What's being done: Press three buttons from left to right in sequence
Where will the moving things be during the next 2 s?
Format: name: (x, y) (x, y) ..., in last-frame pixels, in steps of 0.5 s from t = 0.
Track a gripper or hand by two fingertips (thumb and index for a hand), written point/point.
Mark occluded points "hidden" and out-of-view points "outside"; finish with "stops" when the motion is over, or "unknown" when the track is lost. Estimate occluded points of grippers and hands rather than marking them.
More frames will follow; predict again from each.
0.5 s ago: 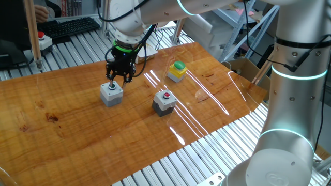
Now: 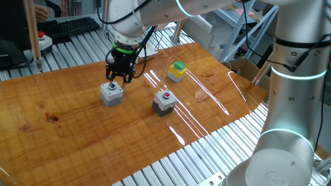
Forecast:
human hand: (46, 9)/(48, 14) (46, 9)/(48, 14) (51, 11)/(55, 14) (60, 14)/(65, 14) (68, 16)/(74, 14)
gripper: (112, 86)/(121, 88) (114, 87)/(119, 88) (114, 82)/(123, 83) (131, 78)/(133, 78) (146, 78)/(146, 78)

